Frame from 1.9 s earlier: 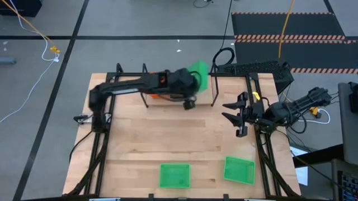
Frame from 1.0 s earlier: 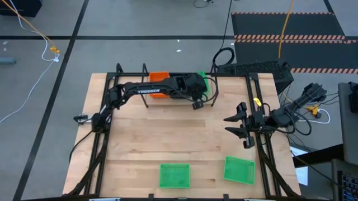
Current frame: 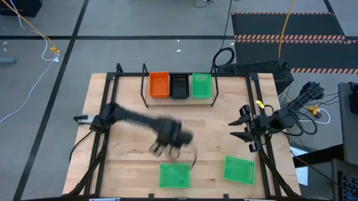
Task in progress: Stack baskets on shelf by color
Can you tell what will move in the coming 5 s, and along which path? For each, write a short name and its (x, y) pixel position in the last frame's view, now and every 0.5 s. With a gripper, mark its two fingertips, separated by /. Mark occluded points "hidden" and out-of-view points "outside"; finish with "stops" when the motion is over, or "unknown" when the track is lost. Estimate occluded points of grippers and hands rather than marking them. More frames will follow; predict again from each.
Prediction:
green plastic basket: (175, 176) (175, 176) (175, 176) (176, 176) (188, 161) (204, 119) (208, 81) (205, 83) (202, 85) stops
robot's left gripper: (167, 137)/(164, 141) (160, 159)/(156, 160) (165, 170)/(160, 171) (164, 173)/(159, 174) (170, 168)/(169, 168) (202, 126)/(202, 126) (206, 92)/(206, 92) (203, 90)/(203, 90) (198, 93)/(198, 94) (198, 90)/(199, 94) (199, 90)/(199, 92)

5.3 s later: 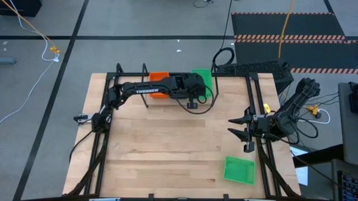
green plastic basket: (239, 170) (239, 170) (239, 170) (239, 170) (239, 170) (239, 169) (238, 167) (237, 164) (223, 138) (202, 98) (199, 77)
robot's left gripper: (200, 91)/(200, 91) (200, 93)/(200, 94) (197, 93)/(197, 94) (201, 97)/(200, 99) (214, 137)/(213, 139) (221, 163)/(219, 164) (229, 164)/(224, 166) (225, 161)/(222, 162) (223, 153)/(223, 153) (193, 114)/(193, 114) (195, 83)/(195, 83)
robot's right gripper: (229, 127)/(230, 120) (229, 127)/(230, 120) (229, 127)/(230, 120) (229, 127)/(230, 120) (232, 139)/(232, 130) (225, 142)/(226, 134) (225, 140)/(226, 133) (225, 141)/(226, 133) (228, 141)/(229, 134) (236, 133)/(239, 126) (235, 130)/(238, 124)

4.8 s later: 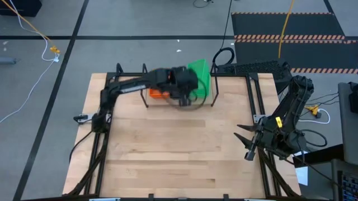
green plastic basket: (198, 75) (200, 79) (200, 79) (200, 84) (199, 80) stops
robot's left gripper: (190, 88)/(190, 88) (195, 89)/(195, 89) (195, 89)/(195, 90) (193, 85)/(194, 90) (197, 88)/(197, 89) (196, 86)/(196, 88) (196, 87)/(197, 91) (194, 85)/(194, 91) (194, 88)/(195, 94) (193, 93)/(195, 100) (157, 105)/(159, 111)
robot's right gripper: (236, 132)/(239, 125) (235, 129)/(239, 123) (235, 129)/(239, 123) (235, 129)/(239, 123) (235, 129)/(239, 123) (235, 129)/(239, 123) (235, 129)/(239, 123) (235, 129)/(239, 123) (235, 129)/(239, 123) (219, 127)/(221, 120) (217, 126)/(217, 119)

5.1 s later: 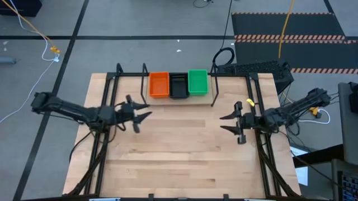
robot's left gripper: (151, 105)/(153, 112) (139, 101)/(141, 107) (137, 102)/(139, 108) (138, 104)/(141, 109) (135, 100)/(138, 105) (139, 103)/(140, 106) stops
robot's right gripper: (220, 126)/(220, 119) (224, 126)/(224, 119) (231, 121)/(231, 115) (230, 120)/(230, 114) (226, 114)/(227, 108) (226, 110)/(228, 105) stops

